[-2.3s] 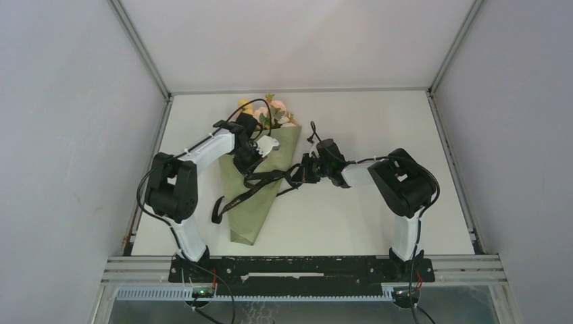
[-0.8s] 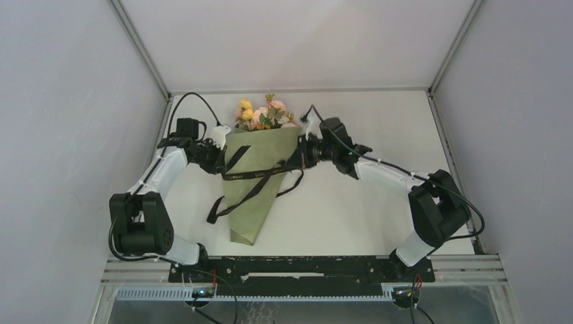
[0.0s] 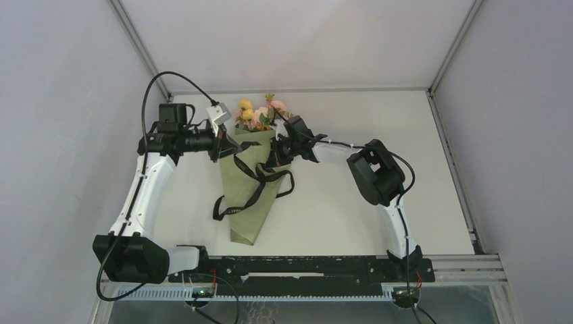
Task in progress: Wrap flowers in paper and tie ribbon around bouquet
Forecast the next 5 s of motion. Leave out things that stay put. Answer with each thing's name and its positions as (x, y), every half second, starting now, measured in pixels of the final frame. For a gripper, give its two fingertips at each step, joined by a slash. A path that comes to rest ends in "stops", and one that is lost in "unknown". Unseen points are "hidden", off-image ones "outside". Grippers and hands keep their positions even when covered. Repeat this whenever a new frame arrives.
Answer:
black ribbon: (255, 182) (258, 181) (258, 183) (258, 184) (258, 184) (257, 184) (256, 180) (255, 178) (255, 179) (254, 188) (256, 197)
robot's left gripper: (242, 149)/(242, 149) (240, 128)/(240, 128) (233, 134)/(233, 134) (228, 144)/(228, 144) (229, 143)/(229, 143) (230, 143)/(230, 143) (230, 143)/(230, 143) (231, 143)/(231, 143) (232, 145)/(232, 145) (232, 145)/(232, 145) (209, 141)/(209, 141)
robot's right gripper: (266, 167)/(266, 167) (270, 191)/(270, 191) (276, 180)/(279, 179) (288, 176)/(291, 175) (286, 192)/(288, 191) (288, 182)/(290, 181) (286, 176)/(291, 174) (286, 171)/(291, 169) (288, 169)/(288, 169) (282, 184)/(282, 184) (304, 222)/(304, 222)

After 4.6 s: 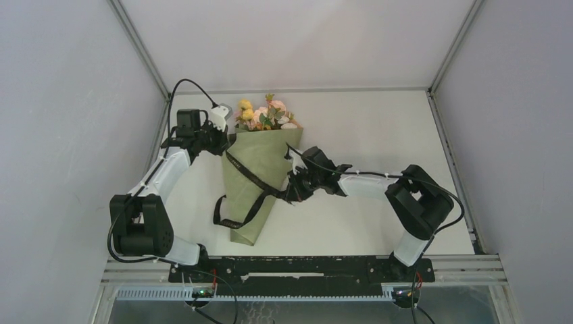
bouquet in green paper: (258, 167) (258, 167) (258, 167) (258, 167) (258, 167) (258, 167) (258, 167) (264, 162) (268, 156) stops
black ribbon: (254, 191) (256, 199) (256, 195) (260, 186) (263, 189) (266, 192) (268, 192) (277, 186) (281, 182) (278, 184) (270, 186)
robot's left gripper: (230, 145)/(230, 145) (203, 141)/(203, 141) (195, 141)/(195, 141) (183, 139)/(183, 139) (193, 148)/(193, 148) (193, 147)/(193, 147) (192, 146)/(192, 146) (169, 154)/(169, 154) (153, 178)/(153, 178) (139, 186)/(139, 186) (164, 182)/(164, 182)
robot's right gripper: (287, 200)/(287, 200) (312, 222)/(312, 222) (324, 212)/(324, 212) (340, 200)/(340, 200) (314, 189)/(327, 186) (287, 207)/(296, 199) (289, 203)/(289, 203) (323, 181)/(323, 181) (363, 184)/(363, 184) (378, 176)/(378, 176) (351, 164)/(351, 164)

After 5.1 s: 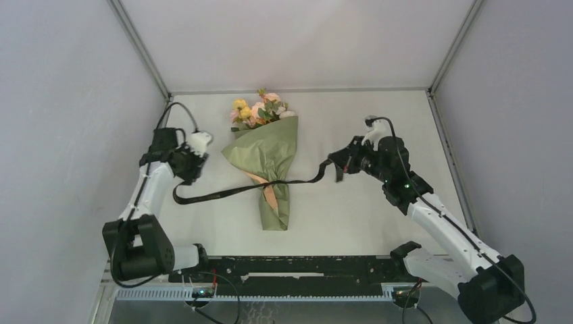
robot's left gripper: (192, 170)/(200, 175) (280, 156)/(285, 179) (304, 163)/(308, 177) (302, 158)/(302, 158) (297, 154)/(297, 154) (295, 140)/(295, 140) (294, 140)/(294, 140) (294, 142)/(294, 142) (288, 143)/(292, 150) (218, 172)/(228, 192) (220, 183)/(223, 192)
robot's right gripper: (330, 155)/(330, 155) (305, 152)/(305, 152) (304, 152)/(304, 152) (299, 180)/(302, 178) (278, 203)/(278, 203) (273, 210)/(273, 210) (278, 171)/(287, 167) (279, 162)/(287, 160) (279, 161)/(279, 161) (277, 161)/(277, 161) (275, 164)/(275, 164)

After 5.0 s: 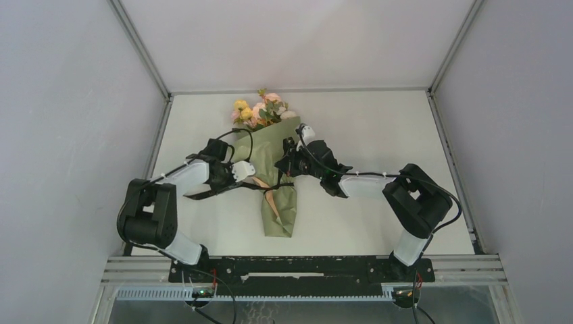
black ribbon: (264, 183) (270, 180) (272, 183) (271, 186) (277, 187) (284, 188) (286, 191) stops
robot's left gripper: (221, 185)/(223, 191) (202, 188)/(202, 188) (191, 190)/(191, 190) (205, 180)/(205, 180) (248, 182)/(248, 182) (245, 174)/(245, 174) (266, 170)/(266, 170) (267, 164)/(267, 164) (258, 174)/(258, 174) (251, 181)/(256, 193) (266, 176)/(274, 191)
robot's right gripper: (276, 164)/(276, 164) (289, 159)/(289, 159) (319, 182)/(319, 182) (316, 188)/(323, 189) (322, 188)/(335, 185) (336, 184)/(350, 183) (277, 190)/(284, 177) (267, 178)/(267, 178) (271, 177)/(271, 177) stops

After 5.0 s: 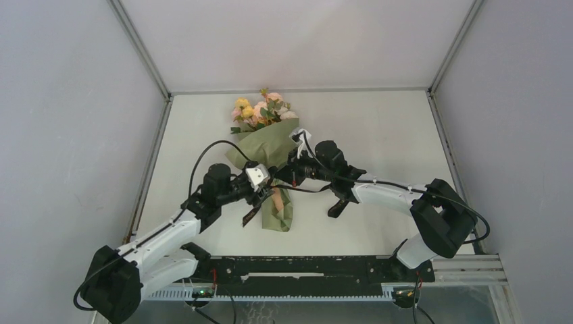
black ribbon: (290, 190) (290, 190) (290, 191) (289, 192) (289, 192) (269, 180) (261, 182) (258, 185) (259, 185) (262, 185) (257, 188)
robot's left gripper: (267, 176)/(275, 191) (271, 177)/(272, 179) (273, 179)/(273, 179) (271, 181)/(271, 181) (271, 182)/(271, 182) (270, 186)/(270, 186) (272, 188)/(272, 188) (271, 188)/(271, 188) (271, 189)/(271, 189) (267, 183)/(278, 199) (219, 169)/(228, 182)
robot's right gripper: (273, 175)/(273, 175) (272, 176)/(272, 176) (278, 175)/(281, 173) (328, 200)/(343, 202) (335, 207)/(335, 207) (241, 129)/(241, 129) (223, 158)/(238, 152) (280, 159)/(295, 155) (269, 183)/(275, 181) stops

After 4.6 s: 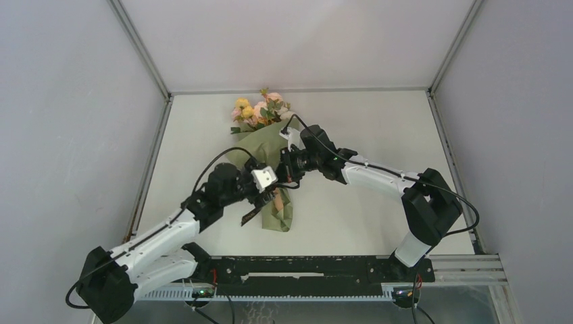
black ribbon: (262, 185) (256, 189) (256, 189) (256, 188) (264, 190) (272, 193) (279, 197) (281, 198) (285, 201) stops
robot's left gripper: (265, 171)/(276, 192) (211, 169)/(221, 182) (217, 178)/(225, 184) (212, 188)/(212, 188) (235, 216)/(235, 216) (299, 233)/(299, 233) (342, 235)/(342, 235) (335, 215)/(325, 242) (283, 173)/(288, 184) (253, 183)/(269, 194) (263, 177)/(272, 182)
robot's right gripper: (271, 181)/(271, 181) (274, 181)/(274, 181) (274, 179)/(274, 179) (275, 177)/(275, 177) (275, 169)/(275, 169) (275, 164)/(275, 164) (276, 162)/(276, 162) (277, 166)/(277, 166) (274, 170)/(274, 170) (265, 175)/(265, 175) (264, 175)/(264, 175)

